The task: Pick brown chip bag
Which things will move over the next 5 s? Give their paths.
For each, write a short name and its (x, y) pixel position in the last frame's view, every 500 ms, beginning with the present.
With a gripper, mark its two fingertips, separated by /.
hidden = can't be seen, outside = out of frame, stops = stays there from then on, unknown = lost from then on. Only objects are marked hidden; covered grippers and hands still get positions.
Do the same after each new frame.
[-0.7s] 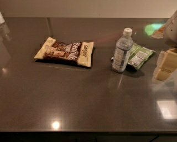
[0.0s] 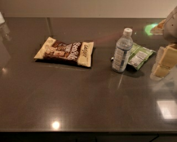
robot gripper: (153, 78)/(151, 32) (139, 71)/(137, 27) (124, 64)/(124, 22) (112, 60)/(112, 21) (102, 62)/(103, 27) (93, 64)/(94, 33) (86, 67)/(87, 39) (81, 70)/(83, 41) (77, 71)/(80, 43) (76, 70)/(79, 45) (77, 67)/(79, 48)

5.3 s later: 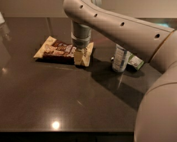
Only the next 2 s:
brown chip bag: (65, 52) (65, 53) (64, 55) (59, 52) (51, 52)
robot gripper: (77, 65)/(79, 50) (78, 60)/(80, 53) (81, 56)/(82, 50) (81, 51)/(81, 44) (79, 45)/(78, 38)

